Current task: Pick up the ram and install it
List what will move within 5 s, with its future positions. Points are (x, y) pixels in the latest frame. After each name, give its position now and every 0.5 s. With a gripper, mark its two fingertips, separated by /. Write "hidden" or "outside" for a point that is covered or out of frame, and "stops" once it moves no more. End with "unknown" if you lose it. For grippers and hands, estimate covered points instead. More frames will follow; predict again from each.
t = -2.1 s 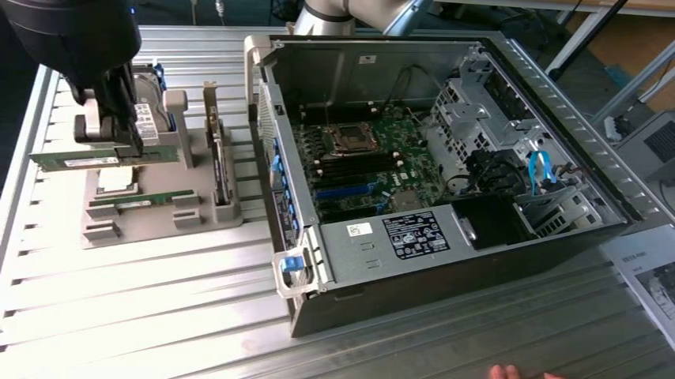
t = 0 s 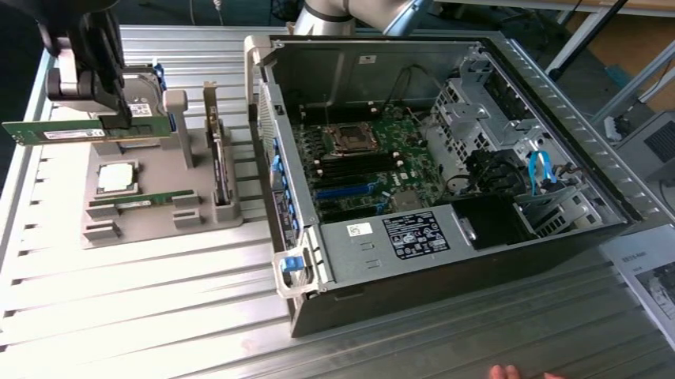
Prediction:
green RAM stick: (90, 130) (101, 129) (113, 128) (125, 127) (145, 126) (166, 124) (185, 123) (205, 122) (222, 122) (239, 122) (255, 122)
black robot gripper: (117, 128)/(118, 122) (129, 127)/(130, 121) (141, 126)/(142, 120) (153, 126)/(154, 119) (172, 124)/(173, 118) (192, 122)/(193, 116) (211, 121)/(212, 114) (231, 120)/(231, 114) (247, 120)/(247, 114) (264, 120)/(264, 114) (280, 119)/(280, 113)

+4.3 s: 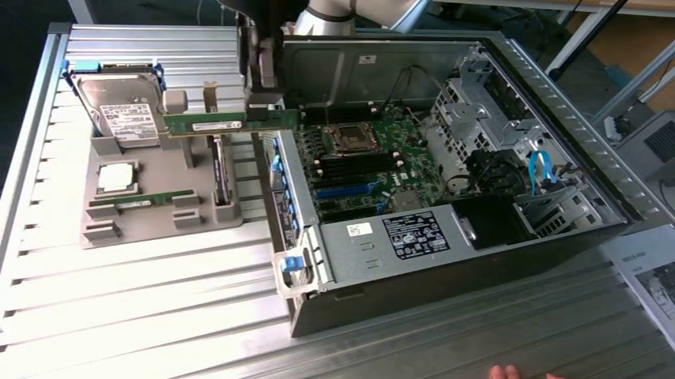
green RAM stick: (232, 122) (248, 122) (264, 121) (282, 121) (306, 120) (330, 120) (354, 119) (374, 119) (390, 119) (401, 119) (401, 117)
black robot gripper: (257, 120)/(257, 114) (274, 120)/(274, 113) (290, 119)/(290, 113) (307, 119)/(307, 113) (329, 119)/(329, 112) (351, 118)/(350, 112) (373, 118)/(372, 112) (393, 118)/(392, 112) (409, 118)/(408, 112) (420, 118)/(419, 111) (419, 116)/(418, 110)

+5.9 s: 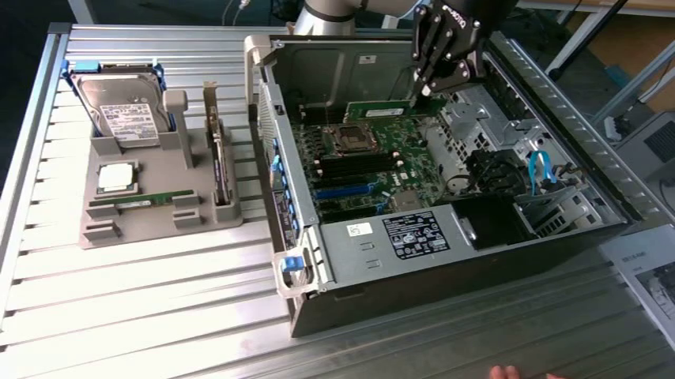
green RAM stick: (397, 109) (394, 104) (390, 99) (387, 94) (384, 89) (382, 84) (379, 80) (377, 79) (376, 84) (374, 88) (374, 89)
black robot gripper: (415, 107)/(413, 101) (411, 102)/(410, 96) (408, 97)/(407, 91) (405, 92)/(404, 85) (402, 87)/(401, 81) (400, 82)/(399, 76) (397, 78)/(396, 72) (395, 77)/(394, 71) (392, 82)/(391, 76) (390, 86)/(389, 81) (390, 87)/(389, 82)

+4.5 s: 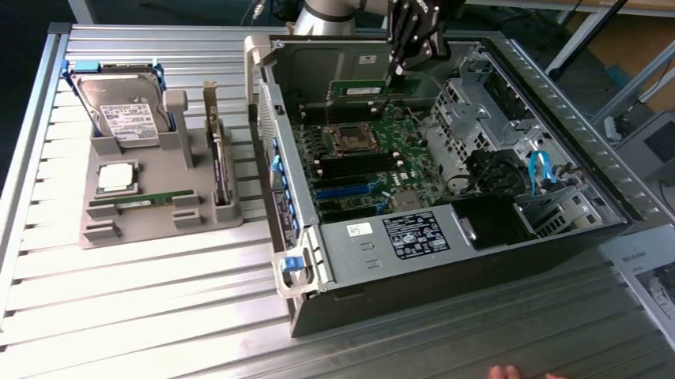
green RAM stick: (374, 88) (374, 89) (374, 91) (374, 92) (374, 93) (373, 96) (371, 100) (369, 105) (368, 111) (365, 117) (364, 122)
black robot gripper: (390, 86)/(389, 81) (390, 87)/(389, 82) (390, 88)/(389, 83) (390, 89)/(389, 84) (390, 91)/(389, 85) (388, 94)/(387, 89) (387, 98)/(386, 93) (385, 103)/(384, 98) (383, 108)/(382, 103) (379, 115)/(378, 109) (377, 120)/(376, 115)

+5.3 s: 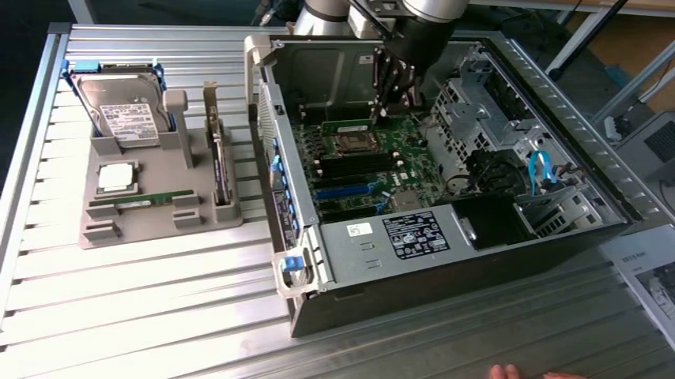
green RAM stick: (363, 125) (364, 126) (367, 126) (372, 126) (372, 130) (372, 130) (372, 132) (370, 135) (369, 139) (367, 143) (365, 148)
black robot gripper: (377, 123)/(376, 118) (378, 124)/(377, 119) (381, 124)/(380, 119) (385, 124)/(384, 119) (386, 127)/(385, 122) (386, 128)/(385, 123) (385, 130)/(384, 124) (384, 133)/(383, 128) (382, 137)/(381, 132) (380, 141)/(379, 136) (378, 145)/(377, 140)

